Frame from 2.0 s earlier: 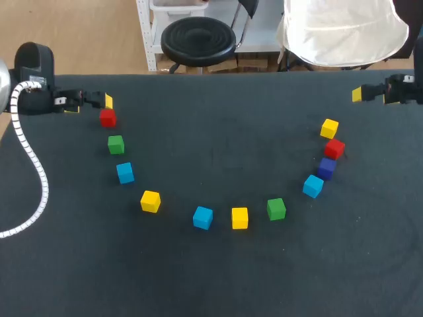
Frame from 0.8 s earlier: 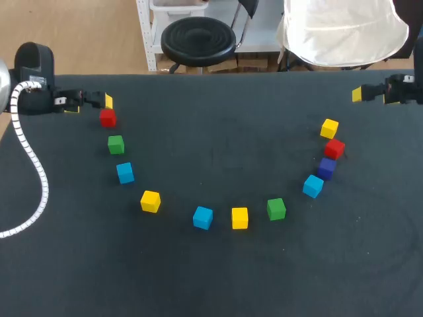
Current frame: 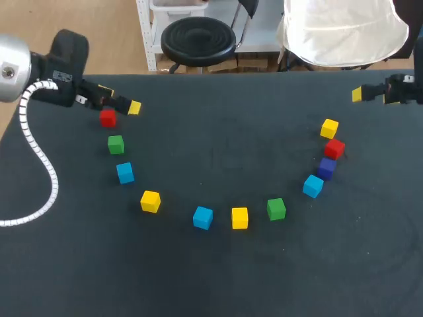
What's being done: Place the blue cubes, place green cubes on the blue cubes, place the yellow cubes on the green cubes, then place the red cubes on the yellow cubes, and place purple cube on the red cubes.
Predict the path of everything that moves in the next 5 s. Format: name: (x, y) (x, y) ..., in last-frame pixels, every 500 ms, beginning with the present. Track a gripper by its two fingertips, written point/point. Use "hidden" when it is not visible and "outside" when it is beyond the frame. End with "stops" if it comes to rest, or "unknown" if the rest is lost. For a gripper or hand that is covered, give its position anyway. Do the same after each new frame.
robot's left gripper: (112, 95)/(136, 108) (115, 93)/(126, 114) (155, 97)/(156, 125) (184, 102)/(173, 133) (181, 97)/(169, 122) (159, 91)/(153, 115) (145, 92)/(144, 117) stops
robot's right gripper: (356, 99)/(385, 101) (356, 99)/(385, 101) (356, 99)/(385, 101) (356, 99)/(385, 101) (356, 99)/(385, 101) (356, 99)/(385, 101) (356, 99)/(385, 101) (337, 90)/(367, 85) (288, 116)/(311, 97) (293, 113)/(306, 93) (263, 157)/(267, 129)

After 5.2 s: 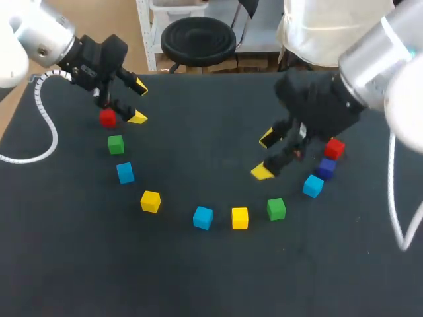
robot's right gripper: (257, 173)/(265, 145) (256, 188)/(266, 156) (251, 194)/(258, 160) (223, 247)/(232, 203) (214, 250)/(225, 208) (215, 254)/(223, 211) (224, 259)/(229, 216) (213, 256)/(220, 215) (213, 251)/(219, 212) (209, 244)/(215, 207) (205, 242)/(209, 206)

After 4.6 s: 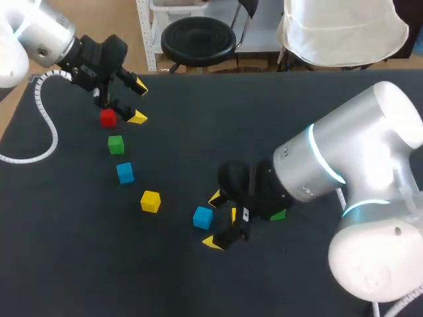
light blue cube: (203, 218) (203, 218) (201, 223) (201, 223) (201, 223) (201, 223) (201, 223) (201, 223) (200, 220) (210, 209) (225, 199)
robot's right gripper: (208, 242)/(213, 205) (206, 241)/(209, 208) (207, 230)/(209, 216) (211, 244)/(205, 206) (211, 235)/(193, 201) (213, 235)/(193, 207) (207, 231)/(190, 203) (207, 232)/(195, 211) (204, 224)/(200, 214) (212, 215)/(212, 204) (231, 203)/(232, 191)

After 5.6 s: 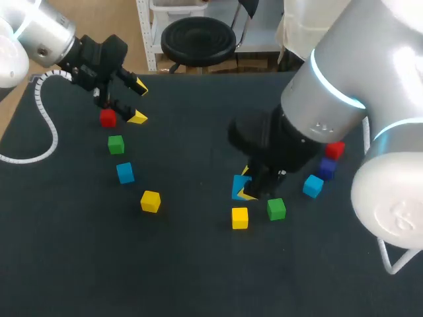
light blue cube: (242, 188) (242, 188) (254, 195) (255, 177) (250, 161) (247, 157) (242, 153) (237, 150) (235, 149) (238, 150) (237, 156)
robot's right gripper: (244, 195)/(246, 181) (244, 196)/(246, 182) (255, 202)/(257, 188) (258, 184)/(259, 170) (252, 168)/(252, 154) (250, 166)/(250, 152) (243, 154)/(242, 141) (238, 154)/(237, 143) (237, 154)/(237, 142) (240, 155)/(239, 145) (239, 159)/(238, 149)

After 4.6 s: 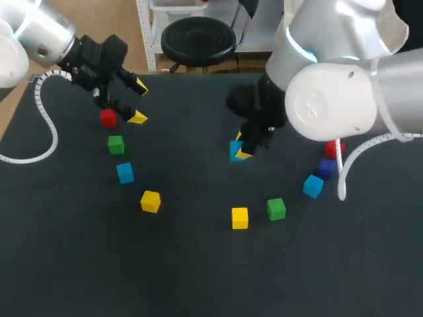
light blue cube: (238, 151) (237, 157) (236, 164) (236, 164) (236, 166) (236, 164) (236, 162) stops
robot's right gripper: (240, 156)/(240, 146) (239, 161)/(239, 151) (238, 168)/(238, 158) (239, 170)/(238, 159) (239, 172)/(238, 161) (239, 168)/(238, 158) (239, 168)/(238, 158) (239, 163)/(237, 153) stops

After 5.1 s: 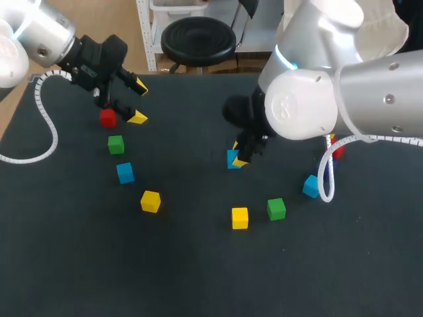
robot's right gripper: (237, 164)/(236, 154) (236, 164)/(236, 154) (236, 163)/(236, 153) (236, 164)/(235, 155) (236, 163)/(236, 153) (236, 166)/(235, 152) (240, 164)/(239, 136) (255, 167)/(254, 137) (270, 170)/(268, 137) (271, 171)/(270, 138) (295, 177)/(288, 142)

